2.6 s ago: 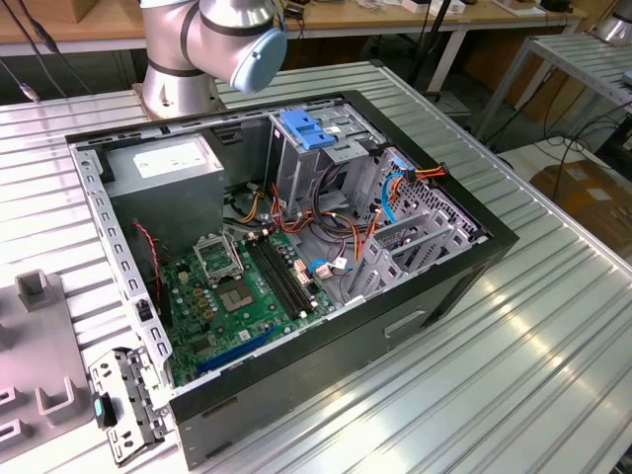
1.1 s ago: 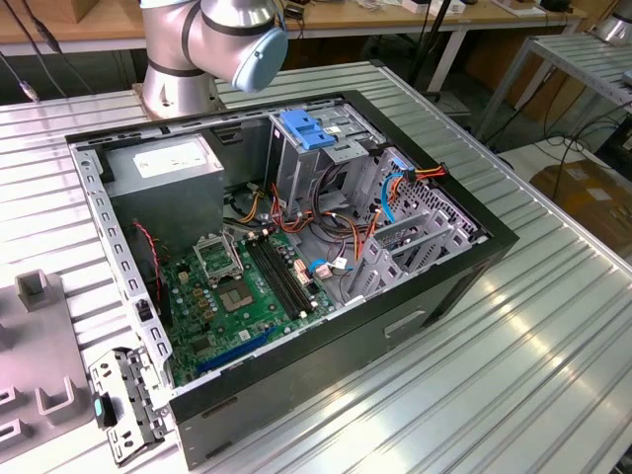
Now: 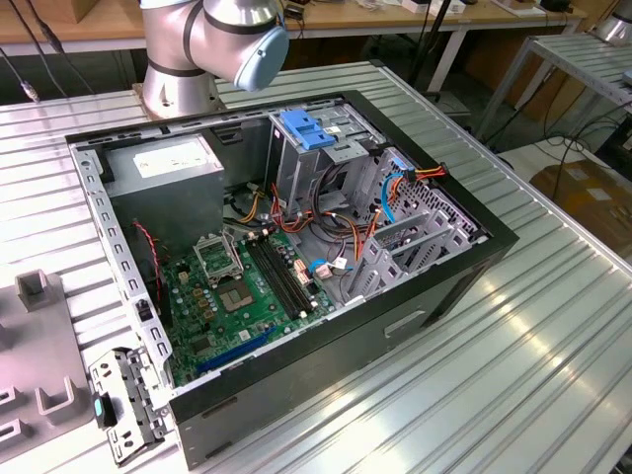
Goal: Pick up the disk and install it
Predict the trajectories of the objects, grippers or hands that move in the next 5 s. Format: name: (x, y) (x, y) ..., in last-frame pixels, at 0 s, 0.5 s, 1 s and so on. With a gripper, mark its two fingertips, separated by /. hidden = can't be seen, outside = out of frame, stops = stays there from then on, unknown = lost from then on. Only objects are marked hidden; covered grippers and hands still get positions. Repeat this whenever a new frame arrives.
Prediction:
hard disk in blue caddy: hidden hidden hidden hidden (12, 150) (17, 133) (22, 118) (34, 105) (44, 101) (54, 98) (65, 97)
gripper: outside outside outside outside outside outside outside outside outside outside (1, 58)/(6, 77)

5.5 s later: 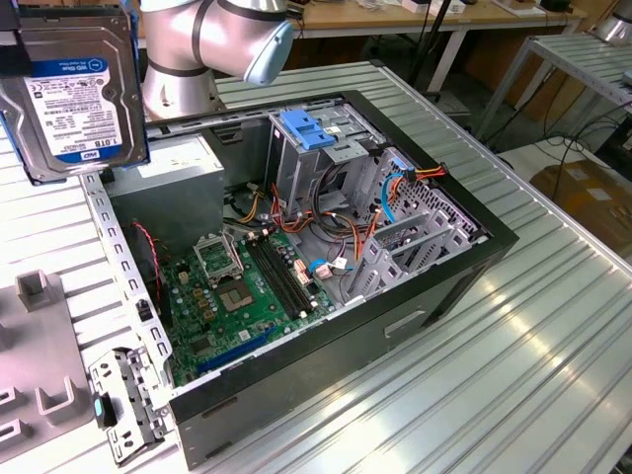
hard disk in blue caddy: (76, 95) (94, 92) (113, 88) (138, 86) (165, 83) (193, 80) (206, 78) (222, 76) (237, 75) (246, 77) (255, 83)
gripper: (18, 56)/(24, 75) (41, 54)/(47, 73) (74, 51)/(82, 69) (97, 49)/(105, 67) (126, 47)/(135, 63) (156, 45)/(166, 60) (175, 43)/(185, 58) (190, 42)/(201, 57) (204, 41)/(215, 56) (213, 42)/(224, 56) (225, 50)/(237, 65)

